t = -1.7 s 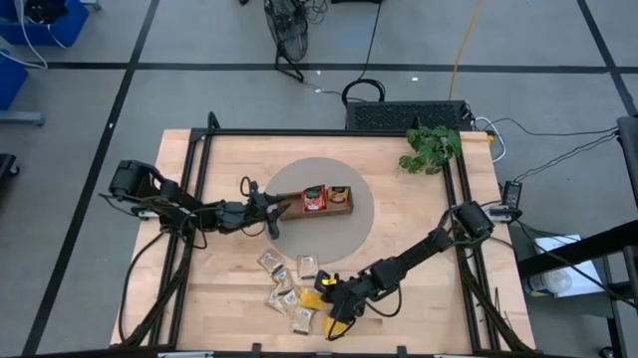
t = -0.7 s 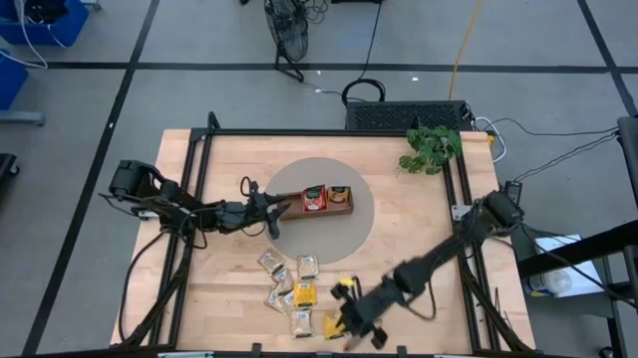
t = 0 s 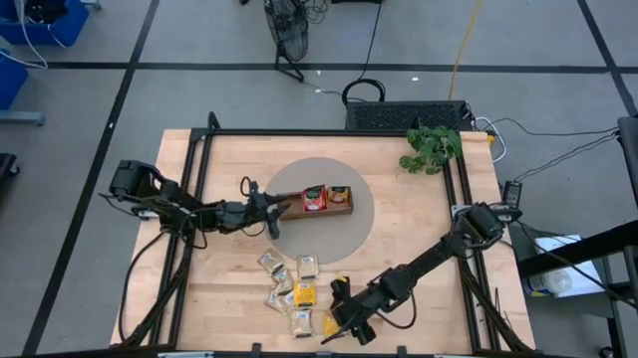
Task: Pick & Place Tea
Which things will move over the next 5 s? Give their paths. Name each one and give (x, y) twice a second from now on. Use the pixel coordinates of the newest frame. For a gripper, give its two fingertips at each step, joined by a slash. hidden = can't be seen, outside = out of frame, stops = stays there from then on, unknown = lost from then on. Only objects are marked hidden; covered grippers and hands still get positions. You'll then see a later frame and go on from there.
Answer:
yellow tea packet: (335, 325) (338, 328) (342, 331) (345, 324) (344, 297) (330, 258) (326, 245) (327, 244) (327, 245) (327, 247) (310, 225)
robot's left gripper: (289, 198)/(292, 204) (289, 198)/(292, 204) (289, 198)/(292, 204) (289, 198)/(292, 204) (291, 187)/(294, 192) (299, 195)/(302, 202) (325, 225)/(323, 234) (324, 245)/(322, 251) (328, 244)/(326, 250) (326, 257)/(326, 257) (302, 228)/(302, 228)
robot's right gripper: (339, 331)/(331, 312) (338, 329)/(332, 318) (337, 319)/(337, 319) (351, 338)/(351, 337) (340, 293)/(340, 293) (328, 252)/(327, 252) (325, 239)/(325, 238) (326, 241)/(326, 240) (327, 245)/(326, 244) (323, 241)/(323, 241) (315, 228)/(313, 225)

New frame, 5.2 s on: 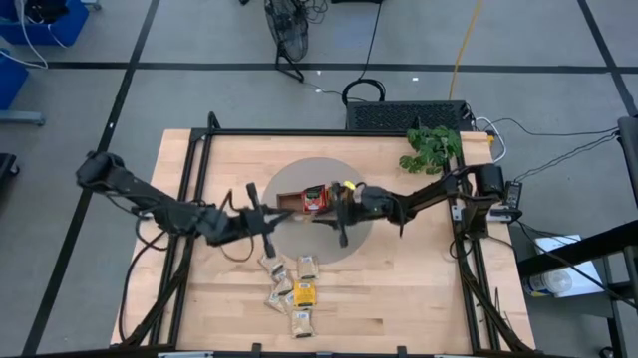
yellow tea packet: (303, 217) (304, 208) (303, 206) (303, 207) (308, 204) (320, 201) (332, 199) (337, 198) (338, 197) (338, 197) hidden
robot's left gripper: (296, 212)/(296, 212) (293, 200)/(293, 200) (296, 201)/(296, 201) (296, 201)/(296, 201) (285, 197)/(288, 208) (280, 197)/(283, 209) (280, 194)/(284, 206) (280, 193)/(284, 206) (280, 193)/(284, 206) (283, 206)/(285, 219) (283, 206)/(285, 219)
robot's right gripper: (310, 219)/(309, 215) (310, 202)/(312, 190) (304, 207)/(303, 196) (304, 201)/(304, 201) (309, 200)/(309, 200) (339, 195)/(339, 195) (336, 196)/(336, 196) (339, 189)/(339, 189) (335, 191)/(337, 185) (329, 217)/(329, 209) (336, 202)/(336, 202)

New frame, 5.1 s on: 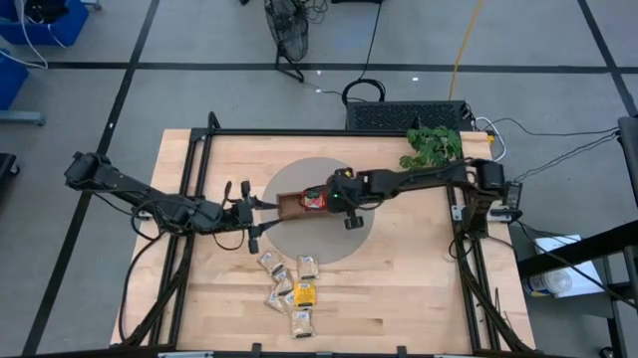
yellow tea packet: (305, 293) (305, 293) (305, 293) (305, 293) (305, 293) (305, 293) (304, 293) (302, 292) (300, 290) (291, 281) (286, 278)
robot's left gripper: (283, 207)/(285, 219) (282, 208)/(284, 220) (282, 207)/(284, 220) (282, 207)/(284, 220) (282, 207)/(284, 220) (282, 202)/(285, 214) (282, 199)/(285, 211) (281, 200)/(284, 211) (281, 200)/(284, 211) (281, 201)/(284, 212) (284, 260)/(282, 271)
robot's right gripper: (337, 203)/(337, 203) (336, 205)/(336, 205) (336, 200)/(336, 200) (330, 201)/(330, 201) (322, 265)/(321, 264) (318, 294)/(308, 285) (314, 292)/(306, 287) (322, 282)/(314, 279) (316, 294)/(308, 287) (300, 285)/(295, 274) (335, 273)/(332, 259)

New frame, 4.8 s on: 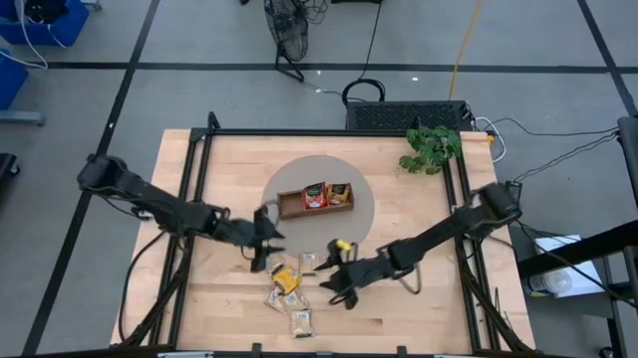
beige tea packet: (301, 322) (301, 322) (301, 322) (301, 322) (301, 322) (302, 323) (304, 324) (305, 326) (307, 335) stops
robot's left gripper: (287, 237)/(286, 248) (279, 293)/(275, 305) (276, 290)/(273, 301) (274, 276)/(271, 285) (275, 268)/(273, 277) (279, 269)/(277, 278) (283, 268)/(281, 277) (285, 277)/(285, 277) (292, 269)/(292, 269) (293, 237)/(293, 237) (293, 234)/(293, 234)
robot's right gripper: (317, 283)/(313, 270) (353, 256)/(352, 243) (359, 240)/(360, 227) (359, 240)/(360, 227) (359, 240)/(360, 227) (359, 240)/(360, 227) (359, 240)/(360, 227) (359, 241)/(360, 228) (356, 241)/(357, 228) (319, 248)/(320, 235) (311, 251)/(311, 237)

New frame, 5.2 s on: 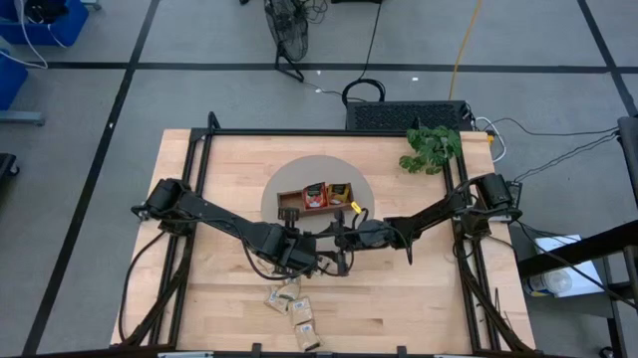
robot's right gripper: (311, 251)/(311, 237) (309, 246)/(309, 234) (310, 239)/(310, 239) (333, 201)/(333, 201) (329, 194)/(329, 194) (330, 194)/(331, 192) (330, 192)/(335, 181) (331, 201)/(331, 192) (331, 196)/(333, 187) (337, 226)/(337, 217) (332, 266)/(328, 256)

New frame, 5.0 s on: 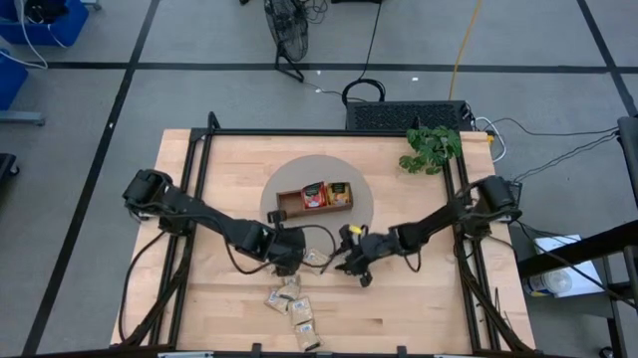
beige tea packet: (316, 261) (316, 260) (315, 260) (313, 260) (308, 262) (306, 262) (307, 263) (309, 278) (311, 280) (311, 275) (310, 273)
robot's left gripper: (295, 236)/(295, 239) (298, 241)/(298, 243) (299, 246)/(299, 249) (300, 246)/(300, 249) (298, 253)/(299, 256) (297, 249)/(302, 261) (296, 253)/(300, 261) (301, 272)/(302, 273) (304, 279)/(304, 279) (307, 267)/(307, 267) (307, 264)/(307, 265)
robot's right gripper: (332, 266)/(328, 256) (326, 262)/(321, 254) (319, 251)/(315, 244) (306, 244)/(304, 236) (318, 250)/(317, 241) (320, 257)/(319, 246) (320, 257)/(319, 247) (322, 257)/(321, 247) (323, 274)/(320, 265) (321, 281)/(318, 274) (319, 278)/(319, 278)

